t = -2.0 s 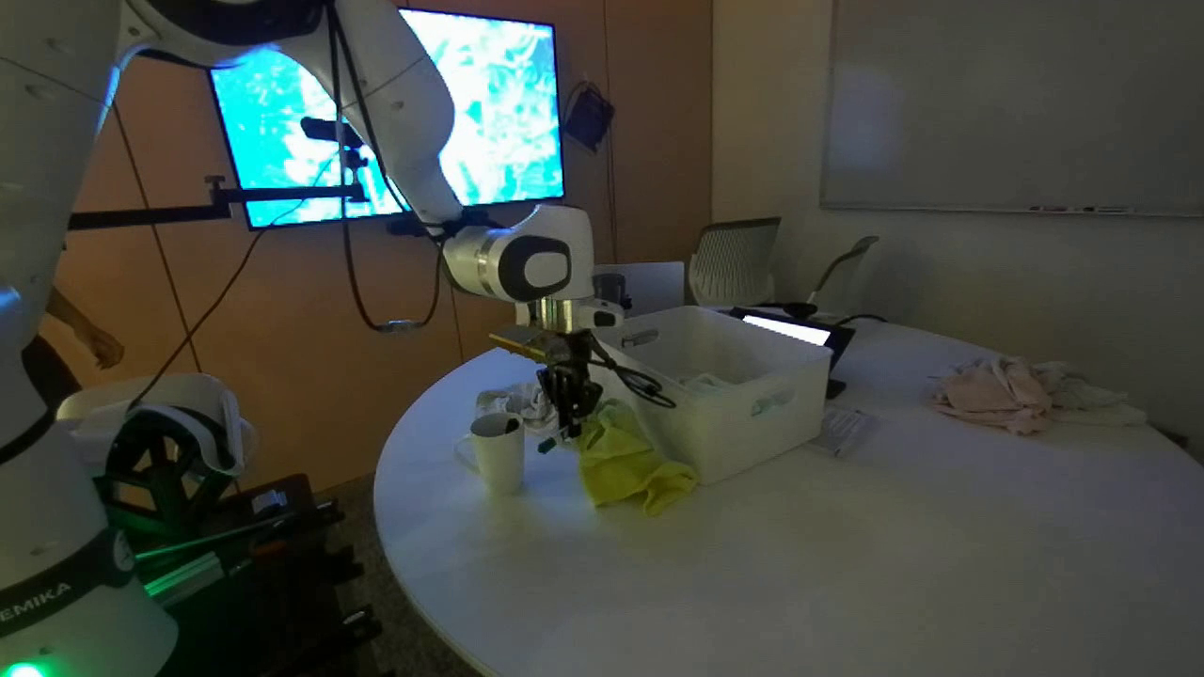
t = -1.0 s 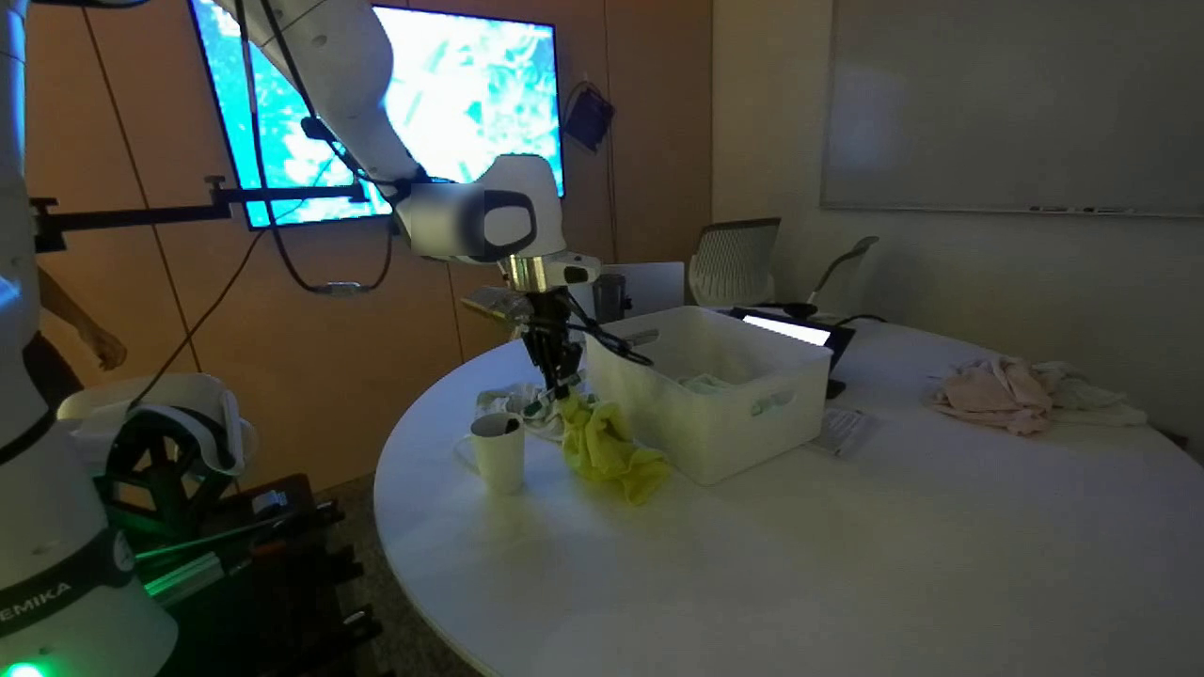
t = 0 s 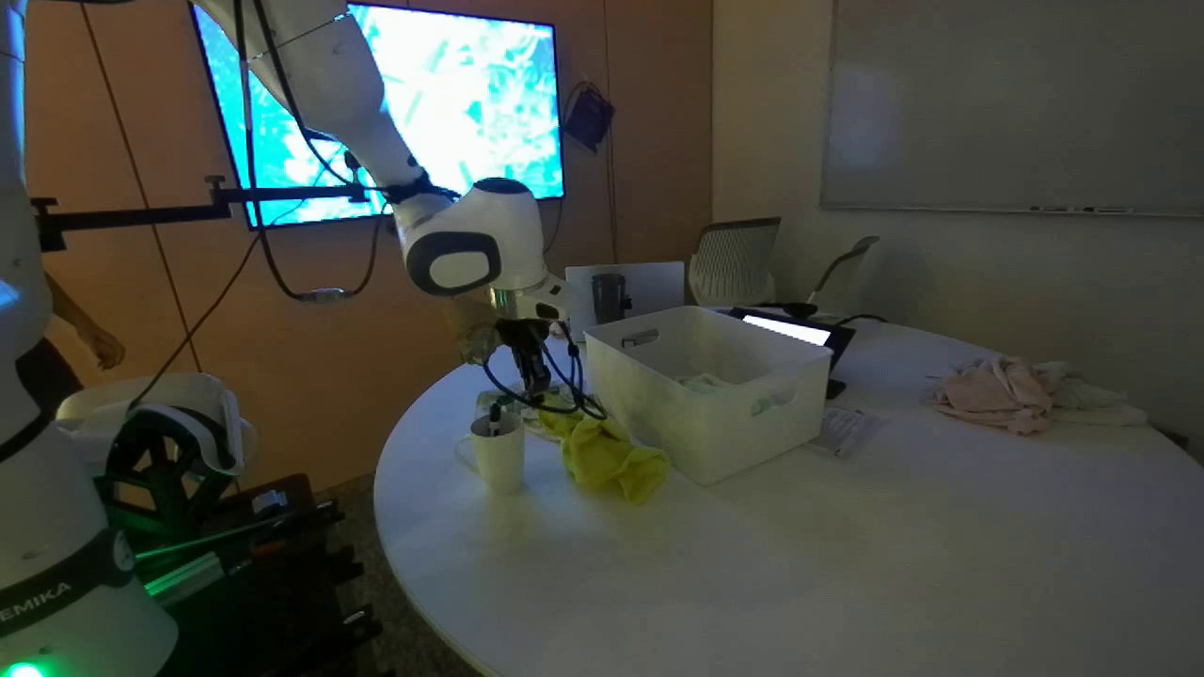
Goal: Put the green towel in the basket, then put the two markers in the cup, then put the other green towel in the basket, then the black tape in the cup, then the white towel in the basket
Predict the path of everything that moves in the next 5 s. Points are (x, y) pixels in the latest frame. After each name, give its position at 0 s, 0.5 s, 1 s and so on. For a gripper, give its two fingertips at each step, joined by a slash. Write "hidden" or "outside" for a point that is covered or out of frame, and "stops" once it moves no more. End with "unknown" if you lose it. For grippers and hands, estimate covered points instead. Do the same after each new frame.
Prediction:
marker with green cap: (523, 401) (538, 384) (530, 395) (522, 406) (526, 411) (533, 409) (534, 406) (529, 413) (524, 415) (517, 417) (506, 420)

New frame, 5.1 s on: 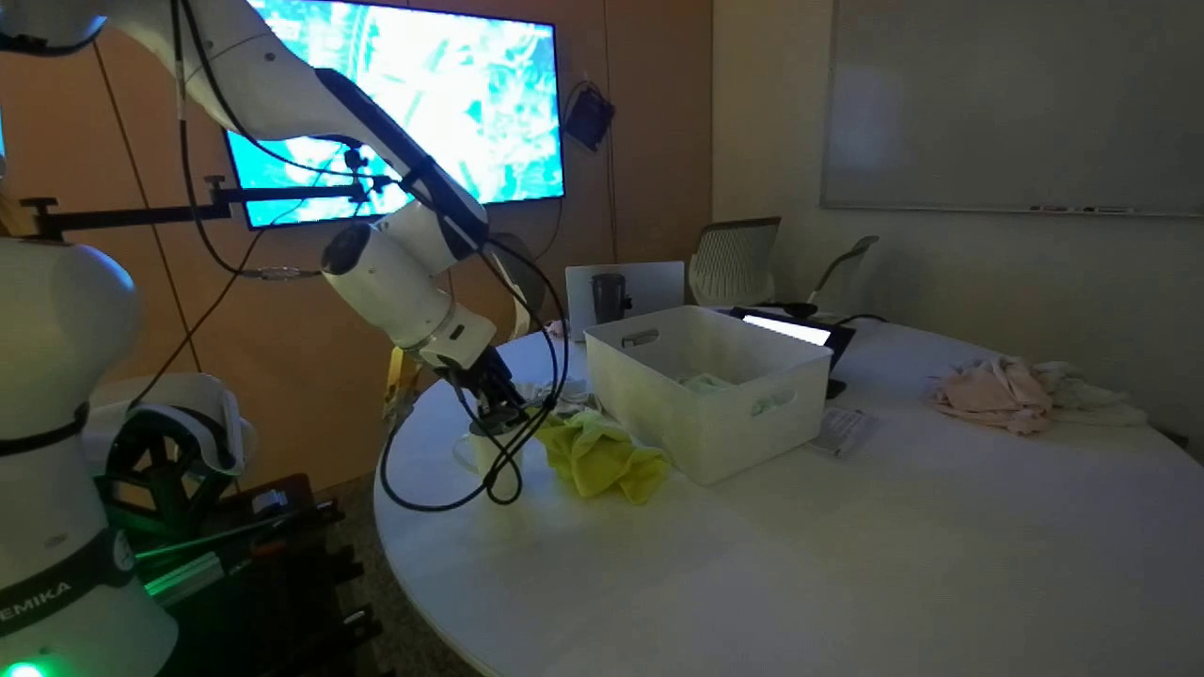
gripper: (522, 420)/(520, 408) (513, 423)/(507, 387) (512, 415)/(502, 380) (493, 455)/(484, 420) (528, 476)/(514, 448) (593, 366)/(575, 354) (610, 321)/(592, 316) (596, 346)/(579, 339) (587, 373)/(572, 361) (575, 403)/(557, 387) (584, 434)/(561, 414)

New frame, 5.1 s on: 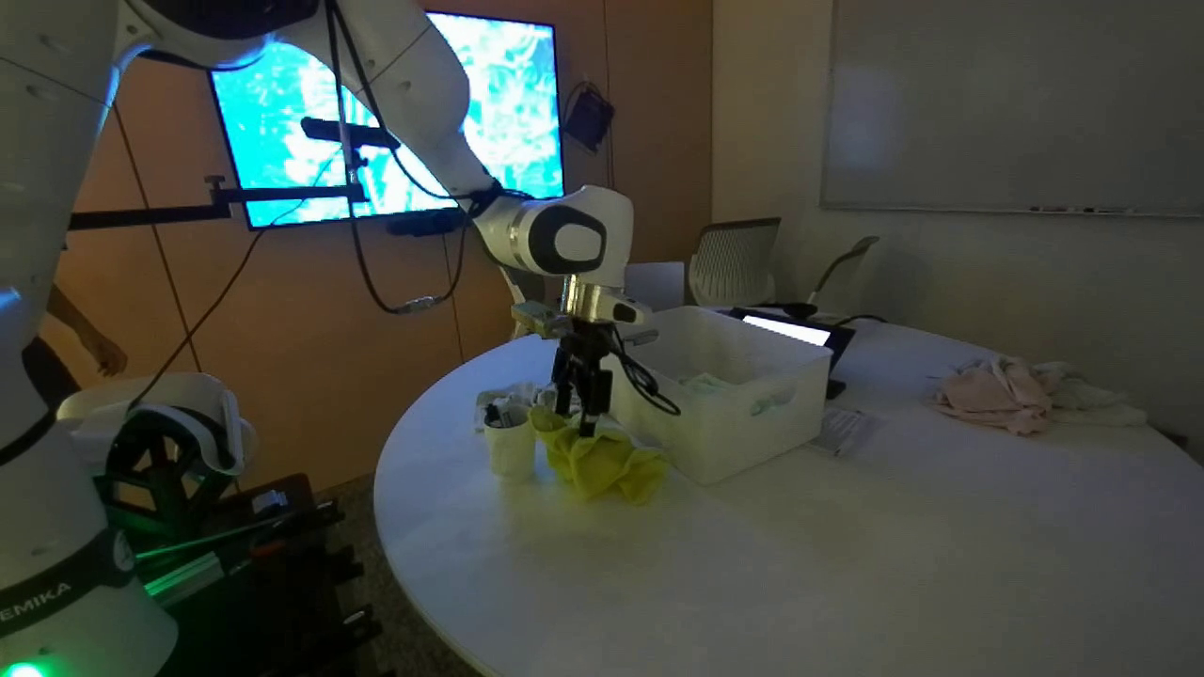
gripper: (587, 436)/(563, 415) (604, 454)/(573, 431) (597, 463)/(571, 445) (585, 460)/(579, 455) (603, 429)/(599, 426) (613, 360)/(609, 358) (613, 297)/(610, 295) (595, 330)/(585, 324) (574, 399)/(552, 382) (587, 408)/(564, 389) (590, 412)/(572, 389)

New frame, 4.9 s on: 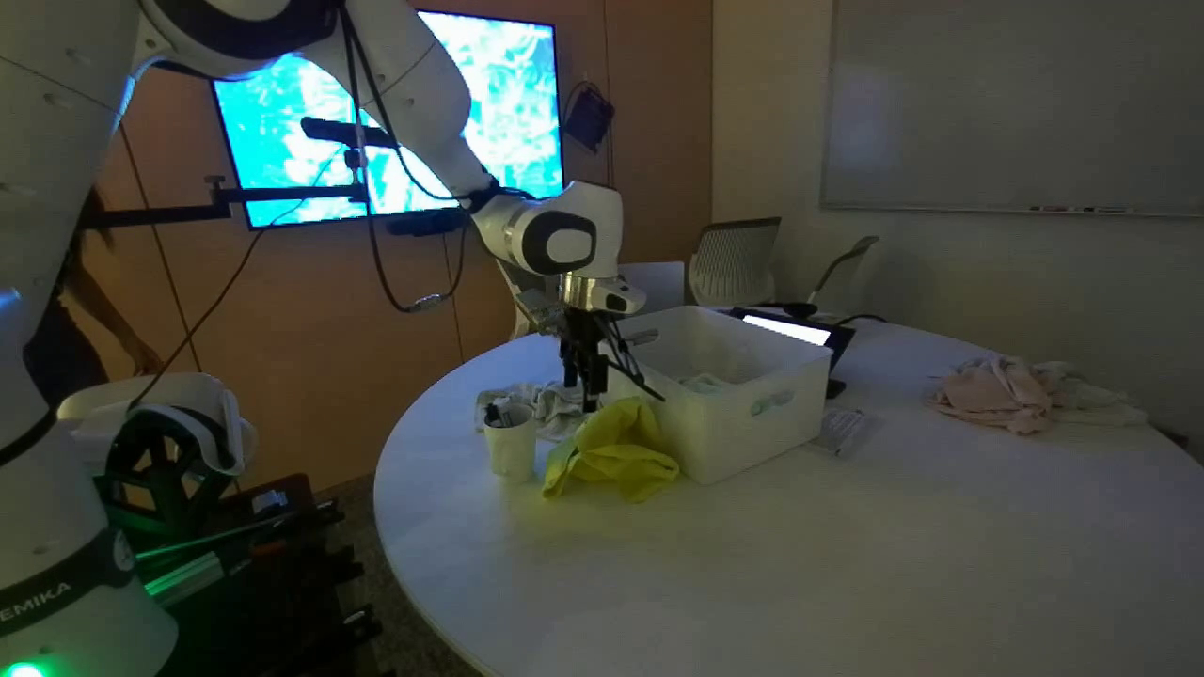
green towel: (611, 451) (611, 451) (611, 454) (611, 457) (611, 457) (608, 446) (591, 421) (580, 367) (564, 314) (569, 300) (546, 294)
gripper: (590, 411)/(571, 389) (587, 426)/(570, 402) (589, 445)/(567, 421) (596, 452)/(570, 430) (587, 454)/(576, 445) (589, 427)/(586, 425) (589, 381)/(586, 379) (583, 320)/(580, 319) (561, 258)/(558, 256) (578, 247)/(577, 245) (537, 245)/(537, 243)

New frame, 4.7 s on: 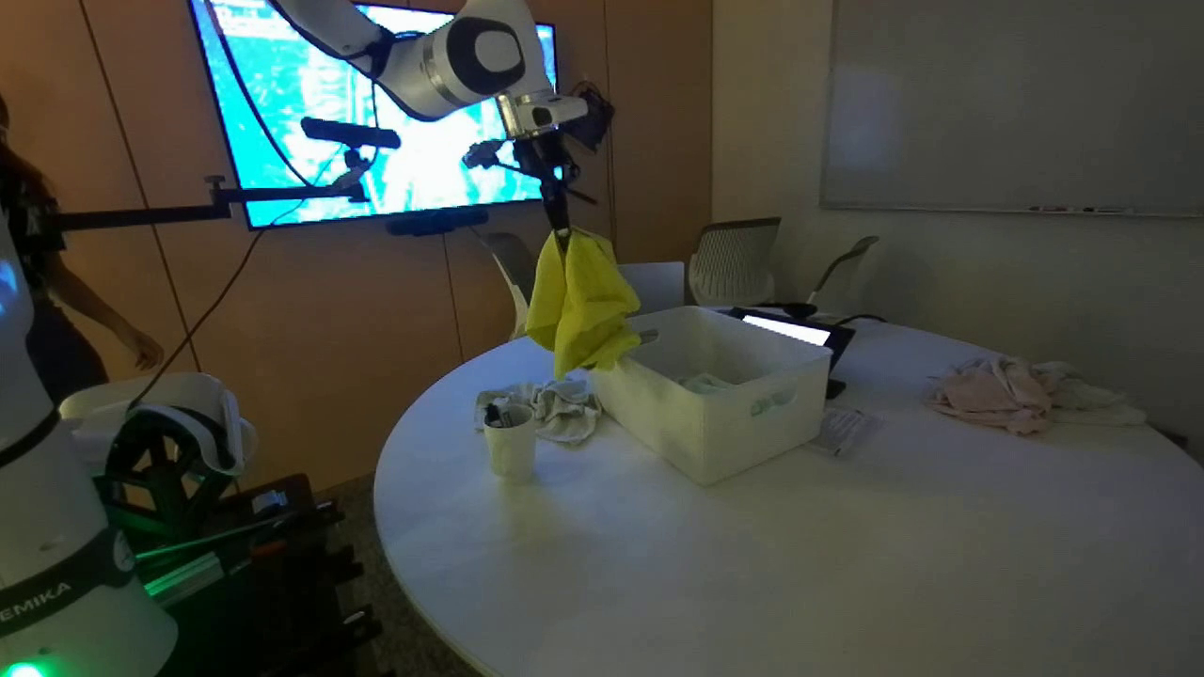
green towel: (581, 303) (521, 288) (553, 290) (595, 292) (628, 323) (661, 355) (685, 378) stops
gripper: (570, 249)/(570, 247) (524, 241)/(523, 239) (549, 237)/(547, 235) (592, 241)/(590, 239) (630, 230)/(629, 228) (662, 246)/(658, 237) (671, 262)/(665, 245) (714, 288)/(702, 277) (765, 352)/(730, 336) (744, 420)/(703, 394) (671, 430)/(647, 399)

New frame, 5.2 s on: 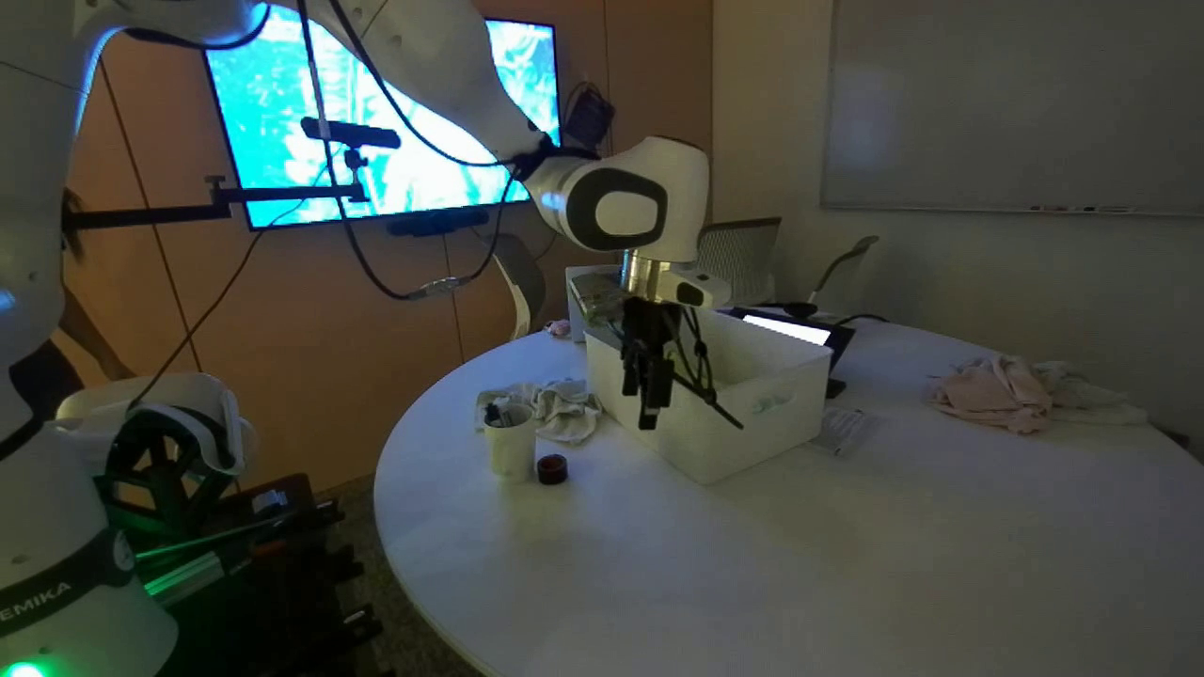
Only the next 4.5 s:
gripper: (648, 429)/(631, 398) (616, 434)/(607, 405) (600, 443)/(597, 415) (582, 442)/(582, 413) (555, 446)/(557, 418) (549, 434)/(550, 408) (533, 423)/(540, 399) (525, 429)/(536, 405) (537, 434)/(547, 409) (548, 442)/(558, 416)

